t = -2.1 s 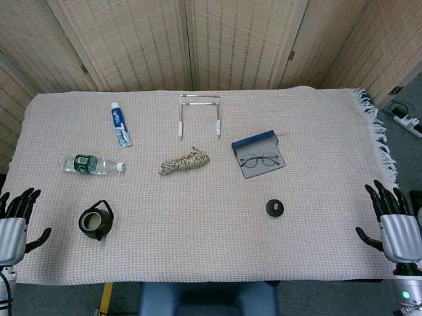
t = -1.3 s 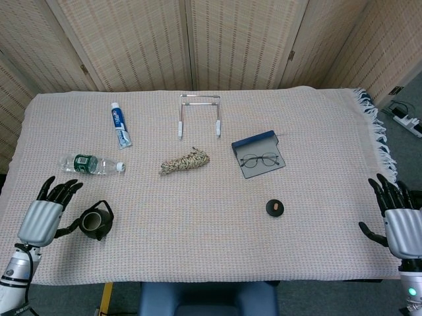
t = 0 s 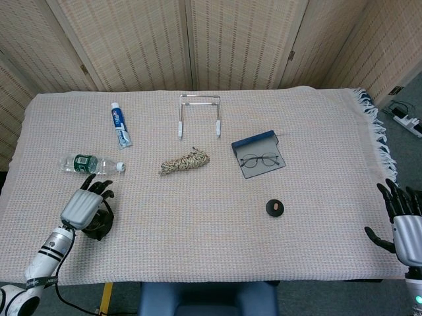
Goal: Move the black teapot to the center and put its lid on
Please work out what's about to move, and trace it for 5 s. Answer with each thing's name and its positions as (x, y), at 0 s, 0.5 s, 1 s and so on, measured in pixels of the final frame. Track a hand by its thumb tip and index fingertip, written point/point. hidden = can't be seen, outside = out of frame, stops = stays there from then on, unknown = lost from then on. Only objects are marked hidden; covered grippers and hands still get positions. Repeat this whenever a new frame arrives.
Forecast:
black teapot: (96, 222) (96, 222) (99, 219) (104, 215) (119, 211) (164, 209) (175, 204) (187, 197) (198, 196) (198, 196) (195, 195)
left robot hand: (105, 212)/(113, 196) (104, 211)/(109, 199) (103, 207)/(107, 198) (101, 204)/(106, 195) (112, 205)/(119, 193) (153, 202)/(159, 189) (181, 191)/(185, 182) (193, 183)/(198, 173) (194, 180)/(202, 159) (191, 185)/(204, 148) (185, 190)/(195, 150)
right robot hand: (366, 228)/(378, 184) (367, 228)/(380, 185) (367, 229)/(381, 185) (367, 229)/(381, 186) (369, 229)/(383, 186) (373, 230)/(389, 186) (377, 230)/(394, 187) (379, 229)/(397, 186) stops

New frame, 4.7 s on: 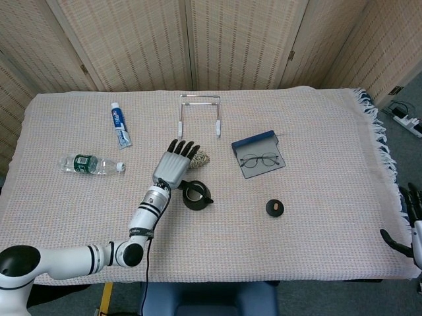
black teapot lid with brown knob: (275, 208) (275, 208) (275, 208) (275, 208) (275, 208) (275, 208) (275, 208) (275, 208) (275, 208) (272, 207) (262, 204)
left robot hand: (190, 185)/(199, 146) (180, 194)/(192, 153) (172, 205)/(184, 167) (136, 196)/(139, 159) (60, 200)/(54, 168) (34, 217)/(25, 186) (34, 223)/(25, 190) (33, 223)/(23, 191) stops
right robot hand: (381, 230)/(400, 188) (378, 228)/(396, 186) (377, 229)/(393, 186) (365, 228)/(375, 184) (341, 226)/(340, 182) (304, 226)/(291, 191) (291, 224)/(278, 194) (280, 222)/(266, 197) (280, 220)/(267, 198) (276, 218)/(264, 197) (266, 213)/(255, 194)

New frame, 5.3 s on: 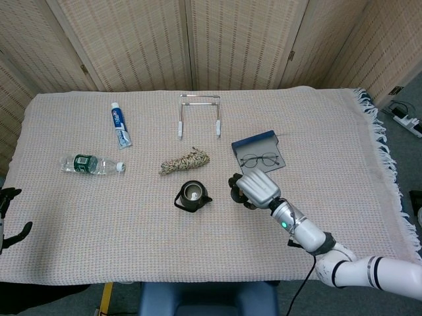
black teapot lid with brown knob: (240, 194) (205, 190) (191, 190) (192, 191) (193, 191) (194, 192) stops
right robot hand: (245, 203)/(231, 184) (212, 199)/(194, 180) (197, 199)/(179, 180) (198, 199)/(181, 179) (203, 202)/(184, 180) (205, 205)/(186, 183) (206, 208)/(188, 185) (207, 212)/(191, 188) (210, 215)/(196, 192) (217, 213)/(201, 189) (231, 199)/(214, 176)

